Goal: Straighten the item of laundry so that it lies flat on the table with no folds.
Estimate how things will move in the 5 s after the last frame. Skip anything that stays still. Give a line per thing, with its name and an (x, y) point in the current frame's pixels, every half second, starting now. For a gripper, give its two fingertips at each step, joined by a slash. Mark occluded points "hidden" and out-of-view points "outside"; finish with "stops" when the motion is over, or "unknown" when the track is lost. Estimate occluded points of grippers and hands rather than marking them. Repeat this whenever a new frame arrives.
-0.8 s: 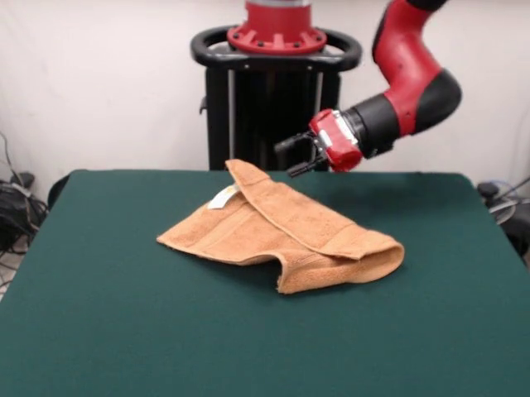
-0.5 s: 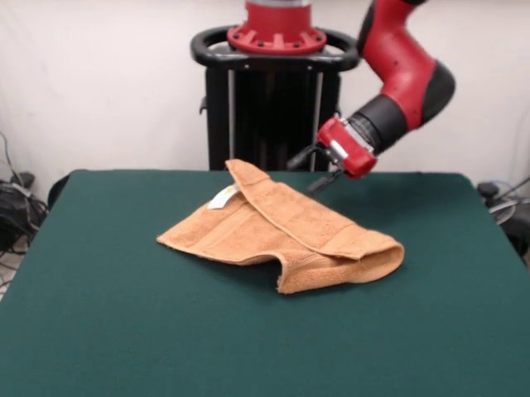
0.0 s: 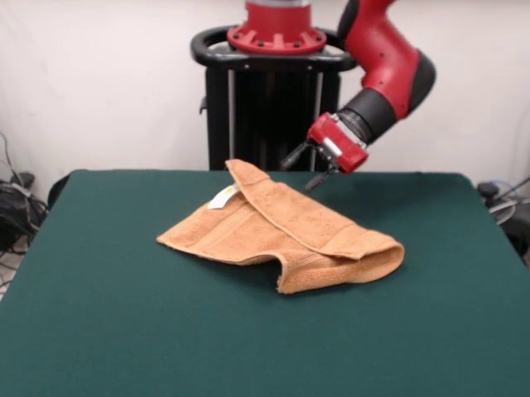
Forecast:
gripper: (304, 187)/(288, 170) (308, 180)/(290, 164) (319, 196)/(299, 182) (343, 210)/(322, 202) (348, 214)/(326, 210) (378, 208)/(356, 206) (424, 209)/(401, 211) (452, 203)/(429, 206) (471, 195)/(446, 198) (424, 225)/(398, 227) (417, 237)/(391, 240)

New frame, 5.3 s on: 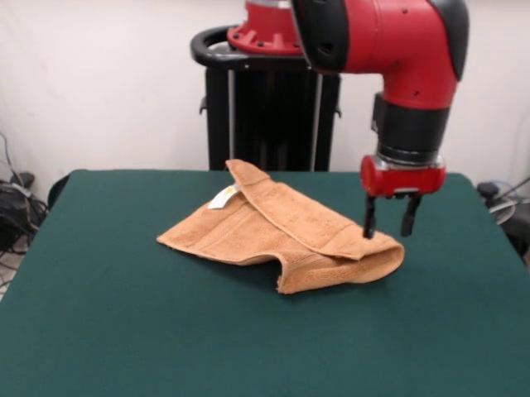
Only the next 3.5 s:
gripper: (401, 233)/(376, 235) (344, 236)/(319, 237) (337, 257)/(313, 259) (339, 258)/(316, 260) (330, 255)/(330, 255) (334, 228)/(334, 228) (367, 192)/(367, 192) (378, 210)/(359, 213)

